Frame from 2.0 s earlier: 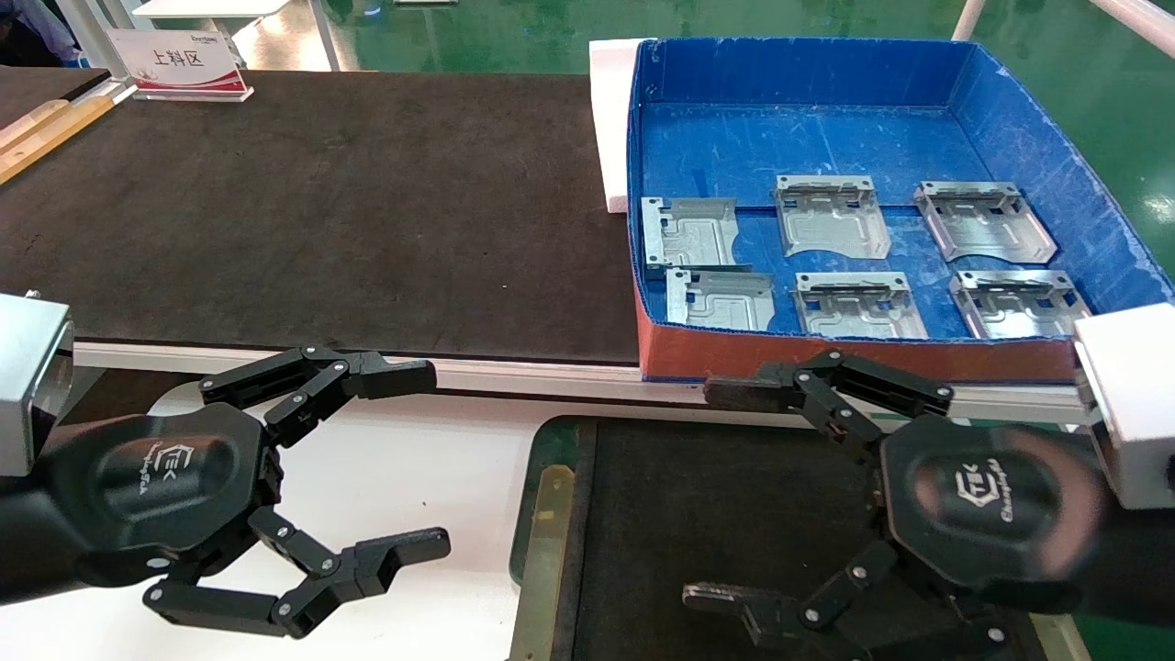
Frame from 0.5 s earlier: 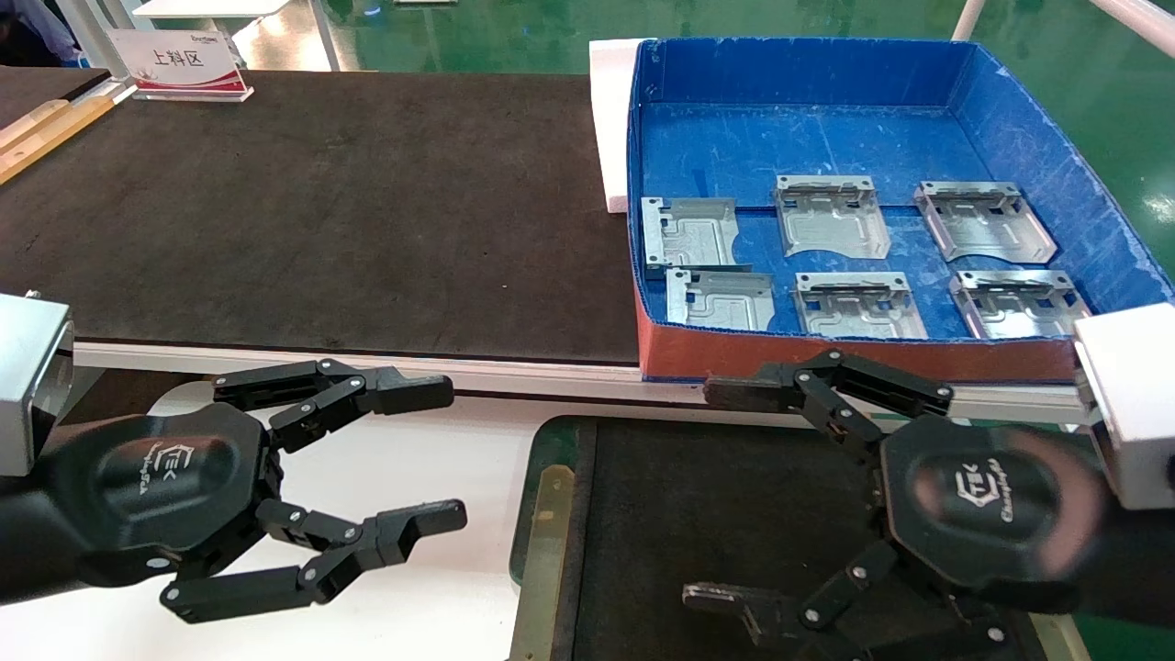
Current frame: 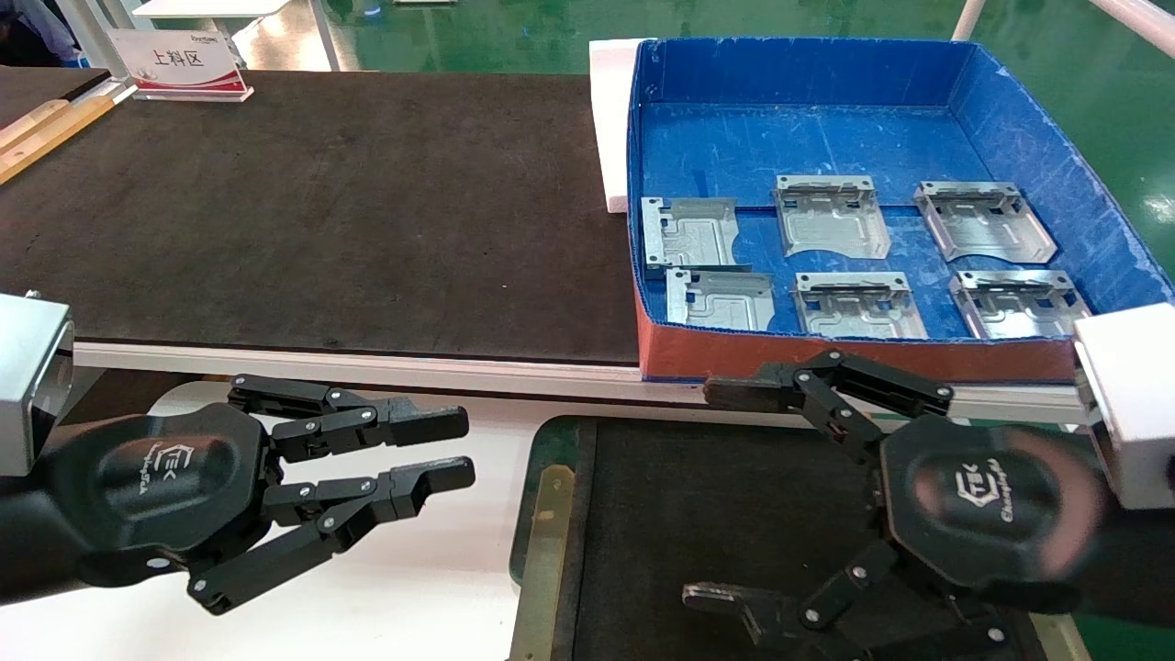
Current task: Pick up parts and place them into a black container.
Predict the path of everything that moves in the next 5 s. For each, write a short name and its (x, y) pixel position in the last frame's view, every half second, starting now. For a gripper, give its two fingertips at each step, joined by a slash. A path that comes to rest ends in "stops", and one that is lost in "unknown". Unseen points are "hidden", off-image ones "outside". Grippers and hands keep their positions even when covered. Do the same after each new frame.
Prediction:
robot's left gripper: (464, 496)/(459, 447) (466, 477)/(464, 463) (466, 479)/(464, 462) (463, 503)/(456, 441) (452, 534)/(441, 419) (444, 546)/(432, 411) stops
robot's right gripper: (709, 608)/(719, 458) (709, 608)/(719, 458) (700, 578)/(713, 434) (712, 387)/(744, 297) (759, 268)/(804, 219) (780, 236)/(830, 206) (776, 220)/(831, 206) (763, 228)/(821, 225) (756, 238)/(814, 235) (754, 244)/(811, 238) (752, 242)/(795, 237)

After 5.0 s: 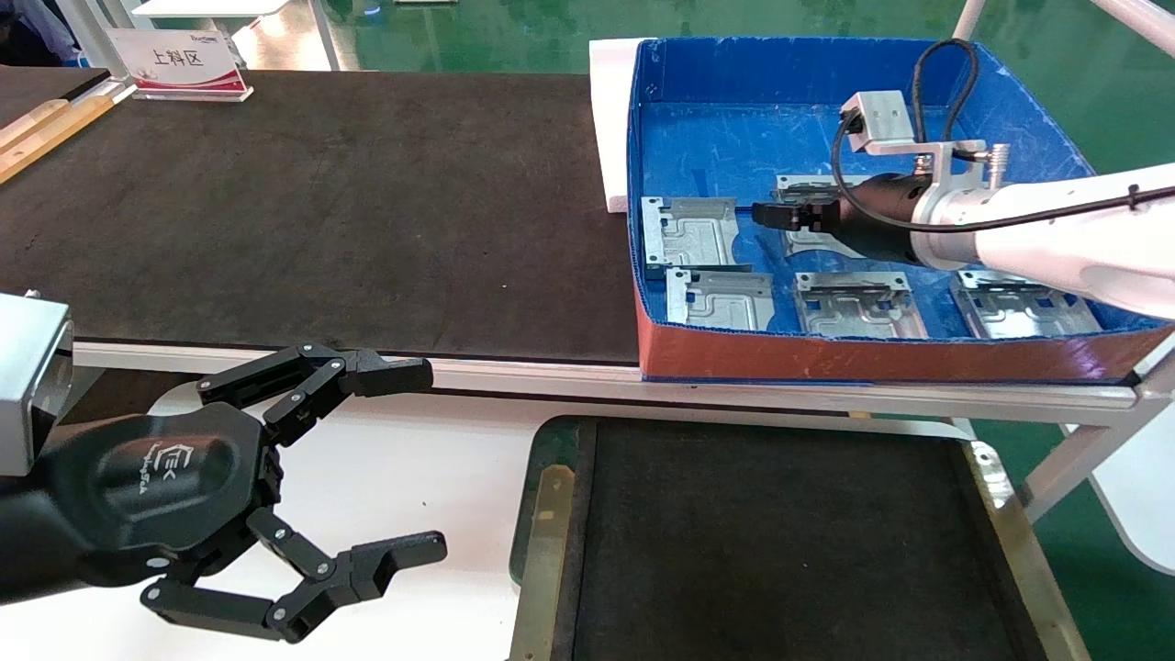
silver metal bracket: (832, 217) (832, 217) (818, 209) (823, 202) (812, 197) (797, 193) (755, 263) (716, 424) (708, 548) (698, 591) (684, 587)
robot's right gripper: (752, 242)/(795, 237) (758, 243)/(777, 240) (763, 243)/(768, 242) (777, 234)/(780, 233) (796, 220)/(799, 218) (776, 225)/(778, 223) (722, 311)/(724, 308) (700, 503)/(701, 499) outside/(703, 659) outside outside

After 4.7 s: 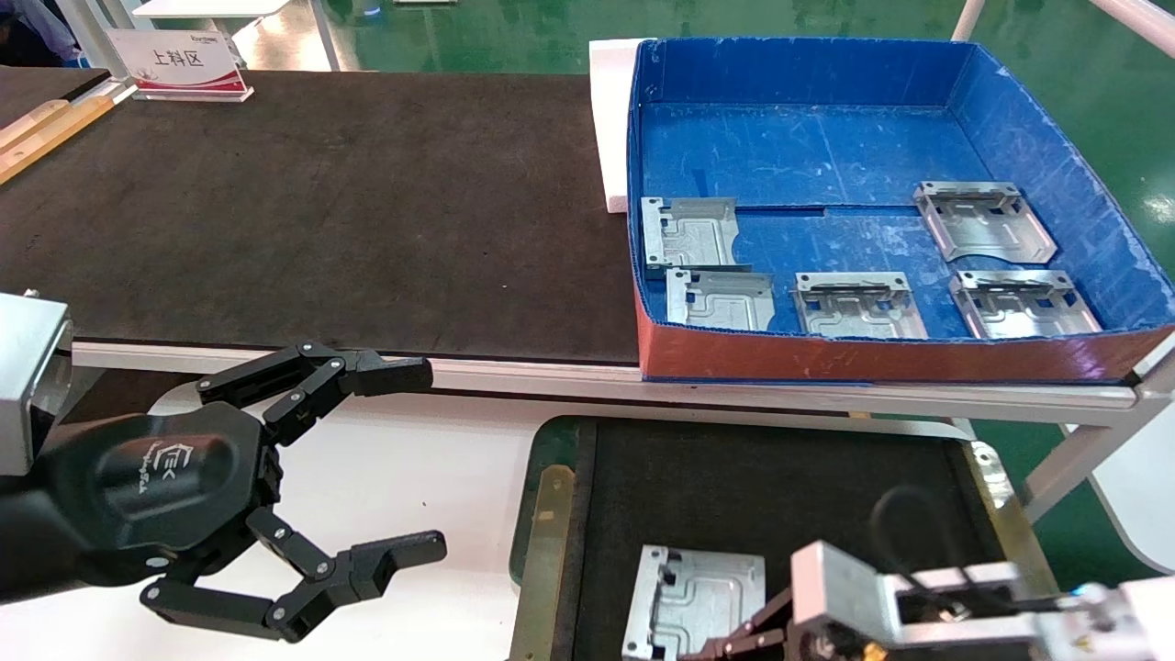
silver metal bracket: (694, 608) (677, 573) (662, 545) (651, 524) (643, 508) (645, 491) (646, 485) (643, 490) stops
robot's right gripper: outside outside/(661, 659) (647, 632)/(647, 628) (634, 609)/(634, 605) (632, 594)/(632, 590) (637, 575)/(638, 572) (640, 568)/(641, 564) (631, 577)/(632, 573) (631, 582)/(631, 579) (636, 577)/(637, 572) (623, 574)/(623, 546)

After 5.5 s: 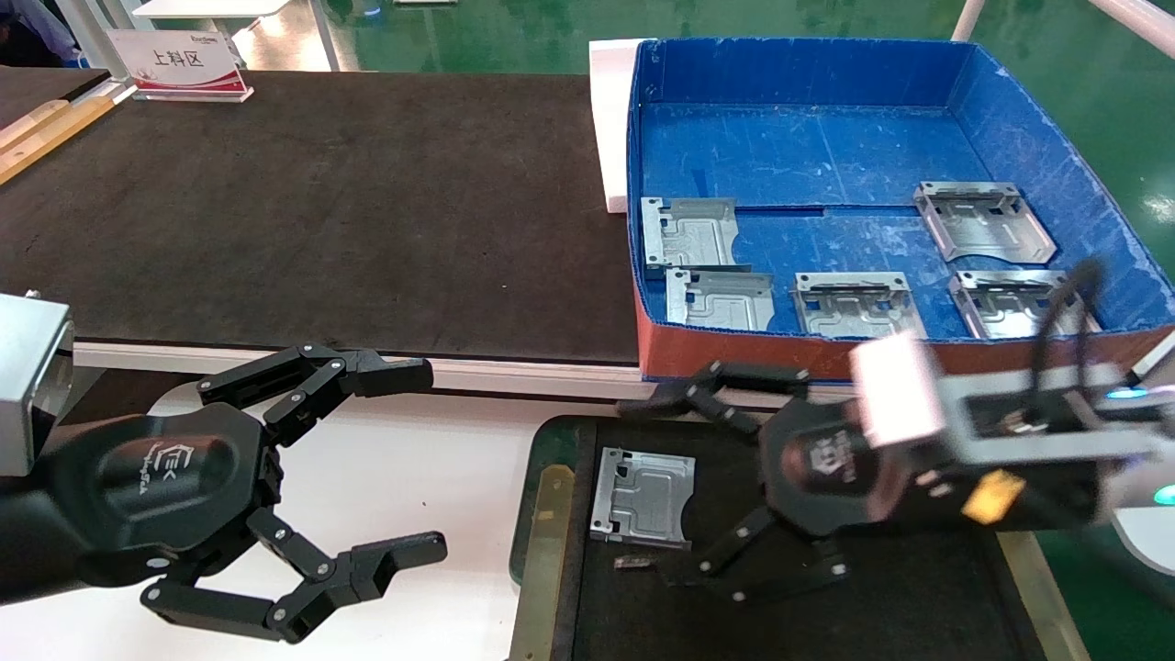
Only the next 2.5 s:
robot's right gripper: (627, 556)/(628, 471) (642, 577)/(642, 456) (651, 583)/(654, 453) (666, 588)/(672, 452) (687, 596)/(695, 453) (708, 608)/(717, 458)

